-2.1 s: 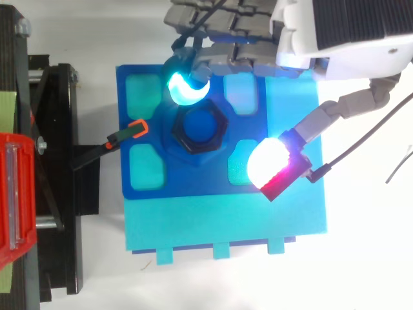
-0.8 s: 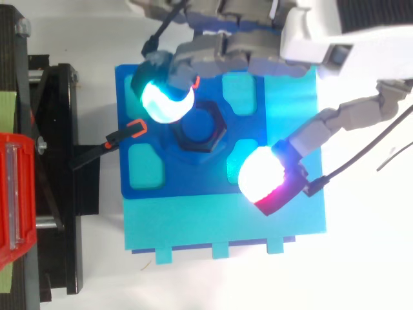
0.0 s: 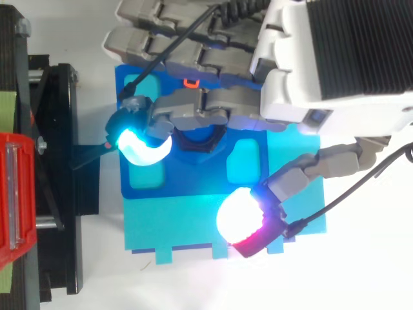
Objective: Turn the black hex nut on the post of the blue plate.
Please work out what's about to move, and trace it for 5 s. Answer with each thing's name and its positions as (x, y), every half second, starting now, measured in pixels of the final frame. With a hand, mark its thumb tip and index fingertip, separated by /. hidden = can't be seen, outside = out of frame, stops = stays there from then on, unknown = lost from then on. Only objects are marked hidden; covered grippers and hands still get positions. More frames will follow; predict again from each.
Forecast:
robot hand with glowing fingertips: (235, 222)/(144, 152) (230, 238)/(141, 161) (234, 238)/(147, 163) (222, 232)/(146, 161) (216, 226)/(146, 154) (223, 202)/(159, 132) (226, 180)/(165, 111) (232, 160)/(175, 93) (223, 175)/(160, 107) (214, 190)/(146, 122) (208, 214)/(139, 147)

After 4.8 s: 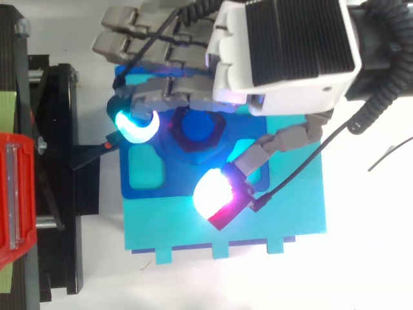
robot hand with glowing fingertips: (208, 199)/(137, 130) (208, 220)/(142, 154) (208, 219)/(148, 153) (210, 209)/(154, 144) (213, 194)/(157, 130) (217, 177)/(160, 113) (220, 163)/(164, 99) (225, 152)/(161, 85) (229, 177)/(152, 116) (229, 200)/(147, 140) (224, 212)/(152, 139)

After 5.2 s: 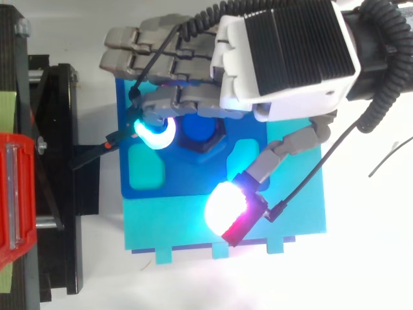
robot hand with glowing fingertips: (221, 215)/(156, 136) (223, 194)/(159, 117) (229, 167)/(163, 93) (229, 165)/(161, 90) (224, 189)/(156, 114) (218, 212)/(152, 137) (215, 222)/(150, 148) (216, 212)/(154, 141) (219, 198)/(158, 129) (224, 179)/(162, 114) (227, 166)/(165, 103)

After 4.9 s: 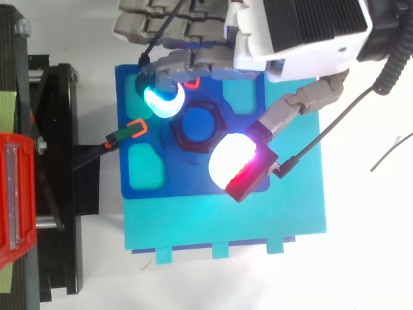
robot hand with glowing fingertips: (226, 168)/(164, 105) (231, 158)/(170, 96) (239, 144)/(183, 87) (258, 151)/(196, 87) (266, 154)/(200, 85) (260, 161)/(185, 82) (228, 227)/(150, 138) (212, 252)/(145, 171) (211, 253)/(151, 178) (213, 246)/(152, 174) (216, 231)/(152, 161)

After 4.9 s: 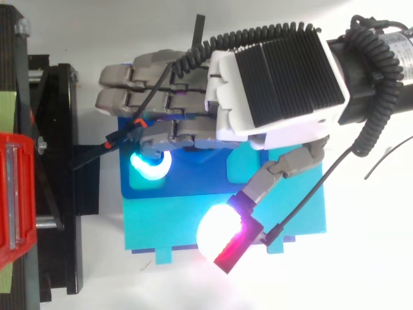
robot hand with glowing fingertips: (214, 239)/(151, 167) (221, 200)/(157, 136) (232, 174)/(165, 115) (241, 152)/(171, 97) (243, 143)/(172, 88) (241, 153)/(169, 96) (234, 192)/(161, 129) (226, 231)/(154, 162) (222, 245)/(149, 174) (223, 239)/(151, 169) (224, 227)/(153, 159)

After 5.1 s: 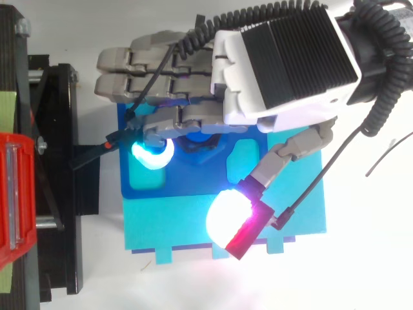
robot hand with glowing fingertips: (224, 225)/(153, 157) (227, 212)/(156, 146) (229, 200)/(159, 135) (231, 184)/(161, 121) (237, 162)/(168, 102) (240, 160)/(168, 99) (237, 175)/(162, 111) (223, 228)/(143, 156) (224, 229)/(149, 160) (222, 218)/(151, 150) (220, 215)/(149, 147)

